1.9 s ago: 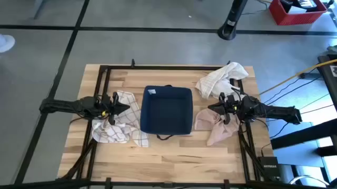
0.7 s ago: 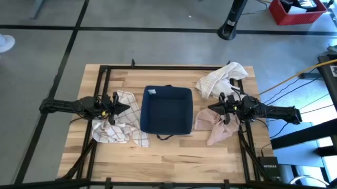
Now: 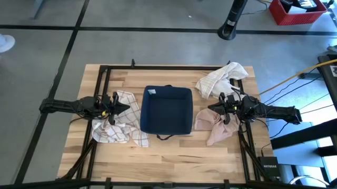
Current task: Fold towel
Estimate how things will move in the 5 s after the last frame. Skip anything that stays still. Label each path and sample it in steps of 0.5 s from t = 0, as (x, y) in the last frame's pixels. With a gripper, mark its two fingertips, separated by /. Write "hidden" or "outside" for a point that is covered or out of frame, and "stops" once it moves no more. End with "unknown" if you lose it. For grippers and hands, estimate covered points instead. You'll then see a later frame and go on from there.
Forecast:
navy blue fabric basket: (166, 110) (166, 110) (166, 110) (166, 110) (166, 110) (166, 110) (164, 112) (164, 97) (155, 77) (149, 73) (149, 74)
robot's left gripper: (130, 107)/(130, 107) (126, 100)/(126, 100) (135, 95)/(135, 95) (149, 94)/(149, 95) (142, 96)/(145, 100) (141, 99)/(145, 102) (145, 98)/(146, 99) (149, 79)/(149, 79) (135, 63)/(135, 63) (127, 65)/(128, 65) (127, 61)/(132, 63)
robot's right gripper: (208, 108)/(208, 107) (208, 106)/(208, 106) (212, 93)/(212, 92) (216, 89)/(217, 88) (209, 95)/(209, 94) (206, 96)/(206, 96) stops

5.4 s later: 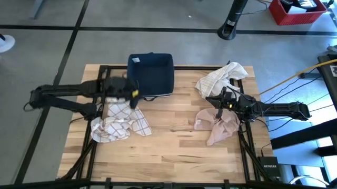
white checkered towel: (120, 118) (120, 118) (120, 118) (120, 118) (120, 118) (120, 118) (121, 119) (145, 122) (154, 124) stops
robot's left gripper: (144, 98)/(146, 101) (143, 136)/(142, 140) (134, 127)/(134, 131) (127, 128)/(126, 135) (127, 128)/(126, 134) (126, 133)/(126, 134) (137, 130)/(137, 131) (150, 105)/(150, 105) (147, 106)/(147, 107) stops
robot's right gripper: (205, 99)/(205, 98) (205, 100)/(205, 99) (205, 100)/(205, 100) (205, 100)/(205, 100) (205, 100)/(205, 99) (205, 100)/(205, 99) (207, 98)/(207, 97) (198, 89)/(198, 88) (185, 113)/(184, 108) (177, 125)/(176, 121) (172, 122)/(172, 121)

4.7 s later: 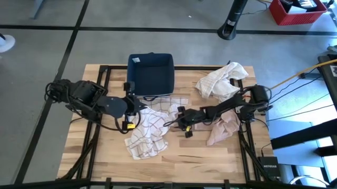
white checkered towel: (153, 124) (156, 120) (166, 99) (170, 79) (168, 97) (169, 117) (166, 120) stops
robot's left gripper: (147, 106)/(147, 106) (146, 103)/(146, 104) (133, 63)/(133, 63) (126, 56)/(126, 56) (132, 87)/(132, 88) (150, 107)/(150, 108) (159, 112)/(159, 113) (164, 115)/(164, 115) (163, 120)/(163, 121) (165, 121)/(165, 122) (164, 126)/(164, 127)
robot's right gripper: (174, 127)/(173, 122) (175, 117)/(175, 116) (201, 70)/(201, 70) (211, 57)/(211, 57) (201, 87)/(201, 87) (194, 113)/(194, 113) (197, 116)/(197, 112) (167, 121)/(167, 115) (167, 122)/(166, 115) (169, 122)/(168, 116) (163, 128)/(161, 122)

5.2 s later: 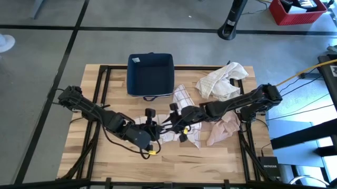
white checkered towel: (168, 121) (168, 121) (169, 121) (171, 121) (171, 121) (171, 121) (171, 121) (173, 120) (176, 110) (178, 95) (175, 82)
robot's left gripper: (164, 127)/(164, 128) (164, 124)/(164, 125) (163, 120)/(163, 122) (141, 122)/(143, 128) (131, 135)/(131, 140) (128, 137)/(128, 141) (129, 136)/(129, 136) (134, 134)/(134, 134) (131, 101)/(131, 101) (112, 63)/(112, 63) (94, 40)/(94, 40)
robot's right gripper: (165, 129)/(163, 123) (163, 130)/(161, 124) (165, 123)/(165, 122) (187, 125)/(187, 125) (189, 122)/(189, 121) (188, 121)/(188, 121) (188, 121)/(188, 121) (190, 122)/(190, 122) (204, 94)/(204, 94) (225, 66)/(225, 65) (241, 46)/(241, 45)

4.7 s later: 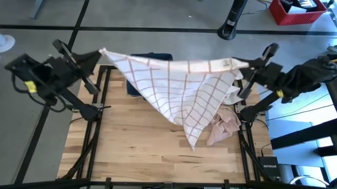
white checkered towel: (179, 89) (173, 77) (170, 77) (173, 92) (174, 124) (167, 132) (160, 122) (154, 113) (151, 105) (152, 111) (154, 124)
robot's left gripper: (101, 49)/(101, 49) (94, 32)/(94, 32) (102, 26)/(102, 26) (121, 80)/(121, 80) (102, 136)/(102, 136) (71, 98)/(71, 98) (97, 79)/(97, 79) (99, 62)/(99, 62) (99, 58)/(100, 58) (111, 71)/(111, 71) (125, 101)/(125, 101)
robot's right gripper: (232, 59)/(232, 58) (239, 37)/(240, 36) (226, 21)/(227, 21) (216, 64)/(216, 64) (231, 113)/(231, 113) (253, 86)/(253, 86) (212, 68)/(212, 68) (195, 63)/(195, 63) (196, 61)/(196, 61) (193, 74)/(193, 74) (190, 97)/(190, 96)

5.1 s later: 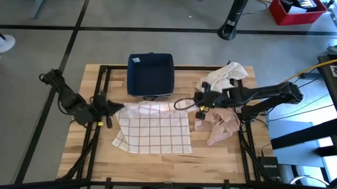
white checkered towel: (154, 127) (154, 126) (154, 125) (154, 124) (154, 125) (154, 125) (154, 128) (154, 131) (155, 134) stops
robot's left gripper: (125, 107)/(125, 107) (120, 107)/(120, 107) (120, 93)/(120, 93) (119, 93)/(122, 96) (113, 123)/(116, 127) (119, 137)/(122, 141) (111, 149)/(114, 152) (120, 147)/(122, 152) (127, 121)/(128, 126) (124, 116)/(126, 120) (126, 116)/(126, 116)
robot's right gripper: (190, 101)/(190, 101) (185, 108)/(185, 108) (181, 101)/(181, 101) (185, 93)/(187, 90) (191, 109)/(192, 102) (182, 126)/(183, 118) (185, 130)/(187, 123) (187, 139)/(187, 131) (180, 134)/(182, 126) (180, 134)/(182, 126) (183, 131)/(184, 123)

